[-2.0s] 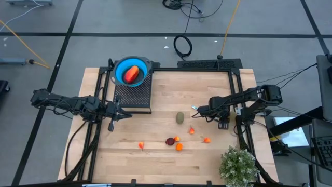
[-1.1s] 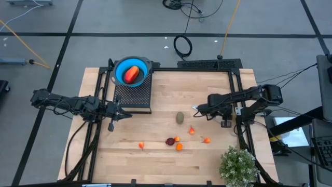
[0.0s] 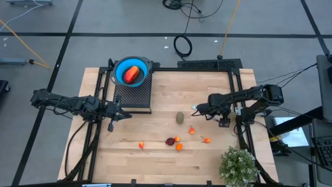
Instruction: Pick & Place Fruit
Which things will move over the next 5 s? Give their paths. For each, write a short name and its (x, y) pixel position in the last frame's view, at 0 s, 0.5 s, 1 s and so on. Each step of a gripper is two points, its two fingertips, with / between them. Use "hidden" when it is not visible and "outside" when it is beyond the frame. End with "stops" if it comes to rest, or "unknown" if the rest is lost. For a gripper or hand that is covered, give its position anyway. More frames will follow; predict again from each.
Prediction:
brown kiwi: hidden hidden hidden hidden hidden hidden hidden hidden (198, 102) (198, 106) (200, 112)
robot's right gripper: (230, 118)/(231, 108) (228, 118)/(230, 105) (229, 117)/(232, 104) (234, 120)/(236, 107) (231, 121)/(233, 108) (231, 118)/(232, 111) (230, 114)/(231, 109) (219, 110)/(221, 105) (204, 105)/(206, 100) (195, 111)/(194, 106) (205, 113)/(201, 107)

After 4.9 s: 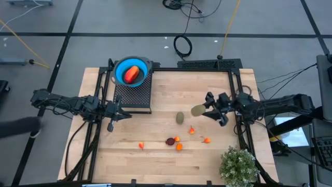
brown kiwi: (198, 110) (206, 118) (211, 127) (210, 126) (195, 98) (182, 97) (178, 105) (174, 113) (172, 118) stops
robot's left gripper: (132, 116)/(132, 117) (132, 116)/(132, 117) (132, 116)/(132, 117) (132, 116)/(132, 117) (131, 113)/(131, 114) (137, 110)/(137, 111) (150, 114)/(150, 114) (162, 116)/(162, 117) (166, 115)/(166, 120) (167, 112)/(167, 126) (174, 113)/(174, 126)
robot's right gripper: (202, 113)/(199, 107) (209, 121)/(206, 114) (212, 129)/(212, 123) (211, 127)/(210, 121) (195, 102)/(197, 96) (182, 100)/(184, 94) (174, 107)/(176, 101) (173, 116)/(174, 110) (174, 122)/(175, 116) stops

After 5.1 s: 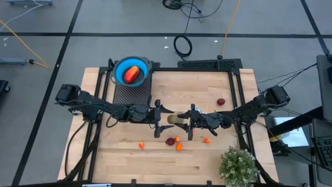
brown kiwi: (173, 119) (173, 121) (173, 122) (170, 117) (168, 113) (165, 111) (163, 113) (162, 115) (160, 117) stops
robot's left gripper: (174, 113)/(175, 125) (175, 117)/(174, 125) (174, 118)/(174, 124) (174, 118)/(174, 124) (171, 113)/(171, 119) (165, 104)/(166, 110) (161, 111)/(161, 116) stops
robot's right gripper: (174, 123)/(175, 117) (174, 125)/(175, 119) (174, 125)/(175, 119) (174, 126)/(175, 119) (175, 128)/(176, 118) (177, 128)/(177, 120) (178, 125)/(178, 123) (182, 126)/(182, 126) (192, 120)/(192, 120) (204, 118)/(204, 118) (207, 119)/(207, 119)

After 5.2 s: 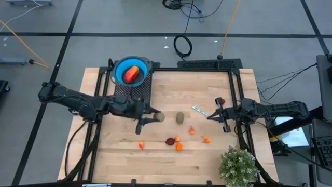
brown kiwi: (159, 117) (151, 96) (143, 76) (133, 62) (130, 61) hidden hidden hidden hidden hidden hidden
robot's left gripper: (160, 114)/(160, 120) (154, 97)/(155, 103) (142, 72)/(146, 76) (131, 57)/(136, 60) (129, 59)/(134, 62) (133, 64)/(137, 67) (130, 64)/(134, 68) (129, 67)/(133, 70) (129, 67)/(133, 70) (128, 66)/(135, 71) (129, 62)/(136, 68)

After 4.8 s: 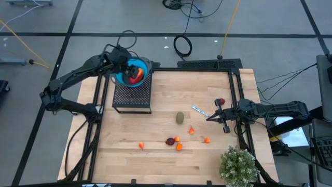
robot's left gripper: (127, 62)/(135, 67) (132, 67)/(138, 72) (144, 81)/(145, 83) (147, 97)/(147, 97) (140, 105)/(140, 105) (137, 111)/(137, 111) (136, 115)/(136, 115) (136, 116)/(136, 117) (133, 115)/(133, 115) (129, 114)/(129, 115) (126, 115)/(126, 115)
robot's right gripper: (206, 120)/(206, 120) (206, 120)/(206, 120) (206, 120)/(206, 120) (207, 120)/(207, 120) (206, 120)/(206, 120) (206, 120)/(206, 120) (205, 120)/(205, 120) (196, 122)/(196, 122) (185, 126)/(185, 126) (181, 123)/(180, 121) (180, 124)/(177, 118)

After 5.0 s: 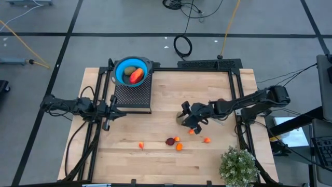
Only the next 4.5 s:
brown kiwi: (180, 118) (180, 118) (180, 118) (180, 118) hidden hidden hidden hidden (176, 121) (177, 125)

